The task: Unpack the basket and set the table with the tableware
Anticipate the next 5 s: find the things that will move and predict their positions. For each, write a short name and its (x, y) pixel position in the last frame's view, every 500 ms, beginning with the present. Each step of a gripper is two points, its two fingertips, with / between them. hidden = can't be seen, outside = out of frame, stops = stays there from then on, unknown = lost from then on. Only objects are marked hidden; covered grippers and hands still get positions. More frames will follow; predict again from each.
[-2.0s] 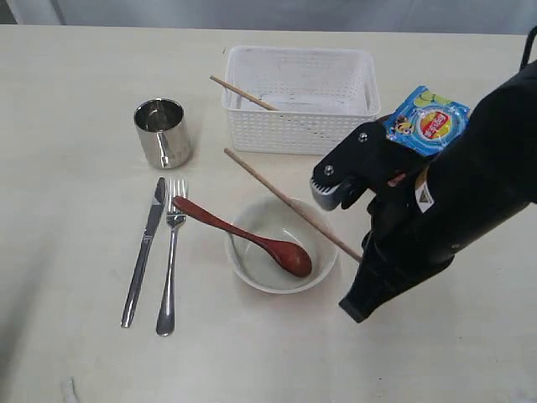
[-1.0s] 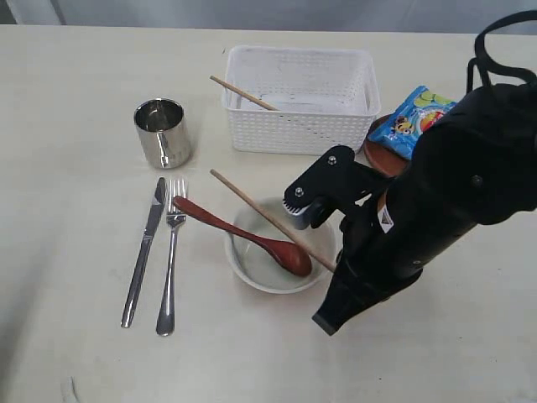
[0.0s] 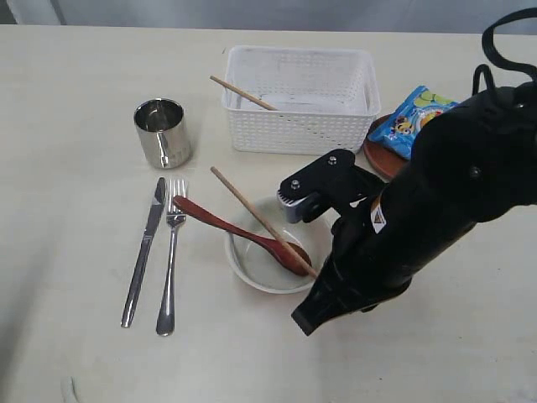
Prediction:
wooden chopstick: (277, 110) (277, 110) (277, 110) (277, 110) (277, 110) (277, 110) (277, 110) (277, 110) (282, 102) (291, 42) (303, 42)
robot's right gripper: (335, 298)/(338, 296) (326, 307)/(347, 289) (310, 274)/(342, 246) (316, 111)/(316, 111) (310, 45)/(310, 45) (259, 68)/(259, 68) (246, 89)/(254, 65) (241, 100)/(250, 77) (246, 100)/(248, 97) (243, 29)/(245, 25) outside

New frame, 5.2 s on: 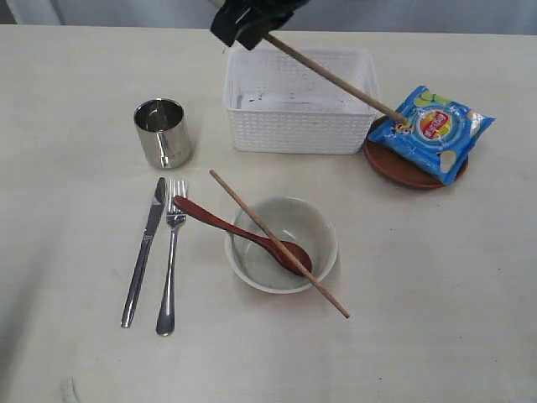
wooden chopstick: (309, 61) (329, 157) (342, 234) (325, 239) (321, 246) (319, 244) (318, 243) (324, 246) stops
robot's right gripper: (243, 40)/(246, 36) (293, 172)/(298, 168) (286, 192)/(291, 189) (279, 207)/(283, 204) (275, 211)/(279, 209) (273, 209)/(277, 207) (269, 208)/(277, 203) (258, 214)/(286, 197) (257, 208)/(285, 190) (313, 223)/(344, 202) (382, 293)/(412, 267)

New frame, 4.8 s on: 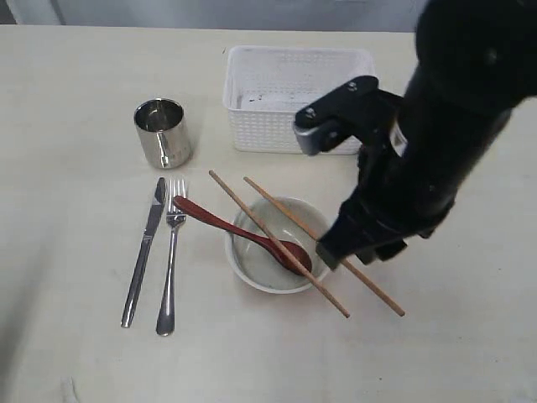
wooden chopstick: (324, 246) (324, 246) (324, 246) (321, 240) (306, 232) (292, 227) (293, 229) (292, 230) (290, 234) (291, 235) (298, 232)
robot's right gripper: (359, 254)/(391, 229) (382, 306)/(412, 281) (373, 311)/(401, 287) (376, 293)/(381, 289) (357, 289)/(361, 284) (343, 281)/(348, 277) (342, 286)/(347, 282) (341, 287)/(346, 283) (342, 293)/(346, 289) (337, 290)/(341, 286) (327, 299)/(351, 277)

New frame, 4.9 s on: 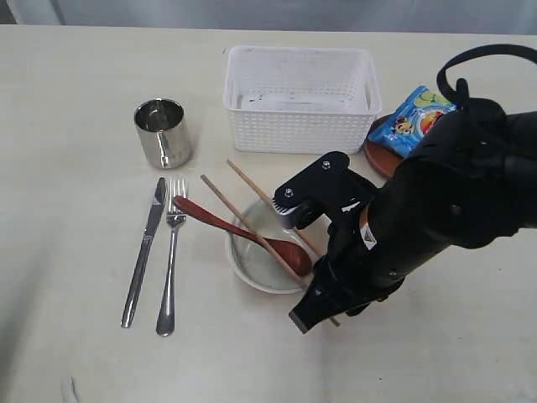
wooden chopstick: (270, 250) (272, 249) (274, 248) (274, 248) (274, 248) (274, 248) (274, 248) (275, 247) (278, 244) stops
wooden chopstick: (299, 233) (297, 231) (295, 230) (294, 231) (288, 237) (287, 237) stops
robot's right gripper: (327, 299)/(351, 277) (321, 282)/(345, 260) (266, 255)/(308, 219) (265, 267)/(304, 230) (271, 259)/(296, 235) (260, 259)/(294, 222) (250, 254)/(284, 219) (265, 249)/(286, 225) (269, 246)/(284, 229) stops

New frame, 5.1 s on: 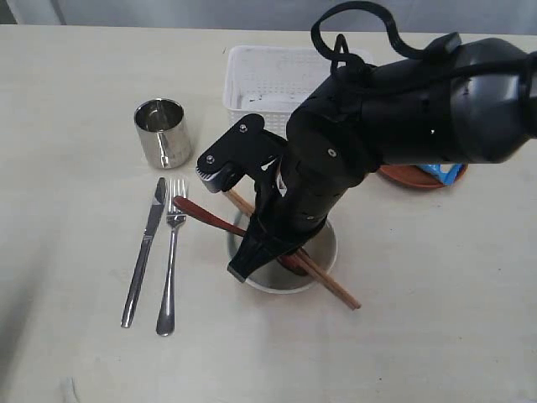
robot's right gripper: (270, 244)/(282, 230) (266, 247)/(284, 226) (263, 247)/(284, 223) (258, 252)/(290, 216) (333, 142)/(346, 129) (450, 54)/(450, 54) (386, 142)/(386, 142) (392, 136)/(392, 136) (353, 141)/(353, 141) (326, 85)/(326, 85) (350, 101)/(350, 101)

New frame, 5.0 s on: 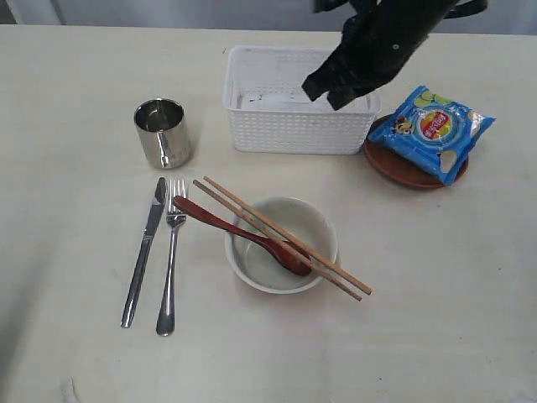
white plastic basket: (301, 100) (305, 86) (308, 72) (307, 63) (300, 61) (292, 59) (288, 58) stops
brown round plate: (416, 151) (424, 154) (432, 156) (436, 158) stops
blue chip bag: (432, 133) (437, 135) (442, 137) stops
robot's right gripper: (339, 103)/(339, 103) (290, 126)/(309, 97) (298, 120)/(299, 119) (302, 77)/(302, 76) (298, 80)/(298, 79) (281, 84)/(281, 83) (280, 98)/(284, 68) (281, 64)/(292, 32) outside (503, 86)/(503, 86) (508, 163)/(508, 163)

